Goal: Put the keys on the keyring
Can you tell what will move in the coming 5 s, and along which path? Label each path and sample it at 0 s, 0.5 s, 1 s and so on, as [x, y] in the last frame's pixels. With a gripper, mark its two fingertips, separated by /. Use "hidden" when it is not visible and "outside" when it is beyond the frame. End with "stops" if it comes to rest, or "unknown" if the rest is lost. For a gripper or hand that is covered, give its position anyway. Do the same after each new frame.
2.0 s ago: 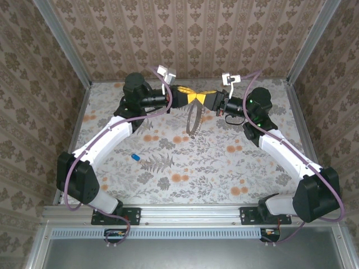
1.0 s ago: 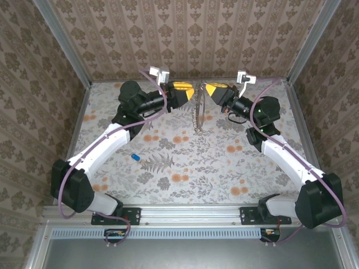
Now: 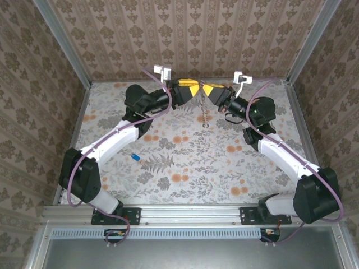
metal key organizer with rings: [204, 104] [198, 109] [197, 112] [202, 115] [203, 120] [202, 121] [200, 124] [198, 114] [200, 110] [219, 109] [204, 110]
robot's left gripper: [197, 84]/[198, 87] [200, 86]/[201, 88] [202, 89]/[202, 89] [202, 96]/[202, 96] [201, 101]/[201, 101] [201, 103]/[201, 103] [202, 102]/[202, 102] [194, 91]/[196, 96] [200, 91]/[201, 94] [210, 96]/[211, 99] [199, 90]/[200, 93]
robot's right gripper: [205, 86]/[205, 86] [204, 86]/[205, 86] [205, 87]/[206, 86] [220, 91]/[223, 90] [208, 102]/[209, 99] [205, 102]/[205, 100] [204, 102]/[204, 102] [206, 98]/[206, 98] [210, 89]/[210, 88] stops

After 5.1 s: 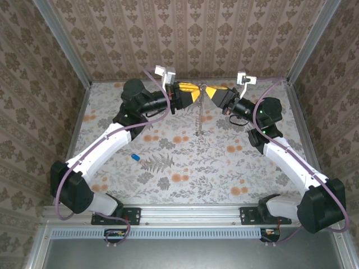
metal key organizer with rings: [200, 111] [201, 106] [204, 109] [202, 116] [201, 113] [202, 116] [204, 118] [205, 122] [206, 124] [201, 124] [202, 122]
robot's left gripper: [198, 89]/[199, 92] [198, 88]/[199, 92] [201, 90]/[202, 93] [202, 87]/[203, 91] [204, 90]/[204, 90] [204, 94]/[204, 94] [202, 98]/[202, 98] [202, 101]/[202, 101] [203, 102]/[203, 102] [204, 102]/[204, 102] [191, 86]/[196, 95]
robot's right gripper: [207, 88]/[207, 88] [207, 89]/[207, 89] [207, 89]/[207, 89] [206, 89]/[207, 89] [206, 90]/[206, 90] [209, 92]/[211, 89] [212, 100]/[214, 98] [209, 102]/[210, 101] [207, 103]/[207, 102] [206, 103]/[206, 102] [209, 101]/[209, 101]

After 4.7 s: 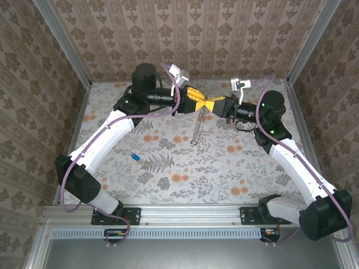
metal key organizer with rings: [200, 124] [203, 121] [205, 115] [206, 114] [207, 117] [207, 115] [206, 116] [204, 120] [203, 124] [202, 127] [205, 125]
robot's left gripper: [204, 99]/[204, 104] [190, 84]/[194, 92] [202, 94]/[204, 98] [206, 95]/[207, 99] [208, 96]/[209, 98] [209, 96]/[209, 96] [209, 98]/[209, 98] [207, 101]/[207, 101] [205, 107]/[205, 107] stops
robot's right gripper: [206, 102]/[206, 102] [210, 101]/[210, 101] [211, 98]/[212, 98] [212, 96]/[212, 96] [212, 97]/[212, 97] [213, 96]/[213, 96] [212, 98]/[212, 97] [219, 99]/[222, 96] [214, 105]/[215, 101] [208, 105]/[209, 103] [207, 107]/[207, 107]

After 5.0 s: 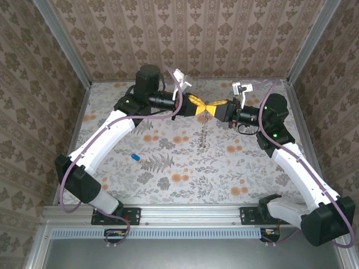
metal key organizer with rings: [205, 125] [203, 124] [205, 123] [208, 114] [207, 118] [205, 120] [201, 119] [206, 113] [206, 115] [207, 121] [200, 124]
robot's left gripper: [205, 108]/[205, 108] [196, 97]/[197, 101] [203, 98]/[203, 101] [207, 98]/[208, 100] [209, 97]/[210, 99] [208, 95]/[208, 97] [203, 93]/[203, 98] [204, 93]/[204, 98] [208, 95]/[208, 97] [208, 100]/[208, 100] [202, 100]/[202, 100]
robot's right gripper: [207, 107]/[207, 107] [209, 105]/[210, 105] [213, 97]/[213, 97] [212, 94]/[212, 94] [212, 94]/[212, 93] [210, 95]/[210, 95] [211, 95]/[211, 95] [211, 94]/[211, 94] [211, 94]/[211, 94] [213, 97]/[215, 94] [220, 102]/[224, 100]

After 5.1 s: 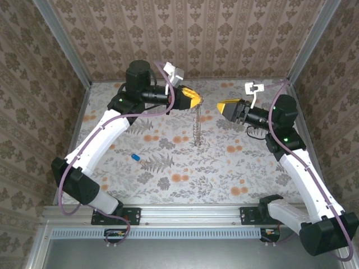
metal key organizer with rings: [197, 124] [199, 125] [201, 125] [200, 127] [202, 125] [199, 122] [199, 118] [203, 112] [199, 108] [200, 113] [201, 113]
robot's left gripper: [200, 100]/[200, 100] [200, 106]/[200, 106] [200, 107]/[200, 107] [200, 107]/[200, 107] [200, 106]/[200, 106] [193, 93]/[194, 98] [195, 89]/[196, 92] [201, 91]/[201, 94] [202, 90]/[202, 92] stops
robot's right gripper: [218, 104]/[221, 102] [214, 104]/[217, 102] [207, 105]/[209, 103] [203, 107]/[205, 105] [201, 105]/[201, 105] [203, 102]/[203, 101] [206, 95]/[206, 95] [208, 91]/[208, 91] stops

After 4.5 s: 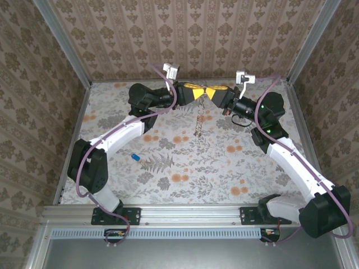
metal key organizer with rings: [200, 113] [201, 113] [202, 112] [204, 111] [204, 119] [196, 121] [187, 114] [159, 101] [137, 92] [126, 90] [118, 90]
robot's left gripper: [203, 91]/[203, 92] [204, 92]/[204, 92] [205, 91]/[205, 91] [206, 91]/[206, 91] [204, 100]/[204, 100] [196, 105]/[196, 105] [185, 99]/[185, 99] [154, 80]/[154, 80] [124, 72]/[124, 72] [112, 71]/[112, 71] [105, 71]/[105, 71]
robot's right gripper: [208, 89]/[208, 89] [208, 89]/[208, 89] [208, 89]/[208, 89] [209, 89]/[209, 89] [213, 92]/[218, 89] [222, 99]/[228, 99] [207, 137]/[214, 137] [173, 161]/[182, 157] [148, 164]/[155, 157] [139, 164]/[144, 158] [135, 168]/[138, 163]

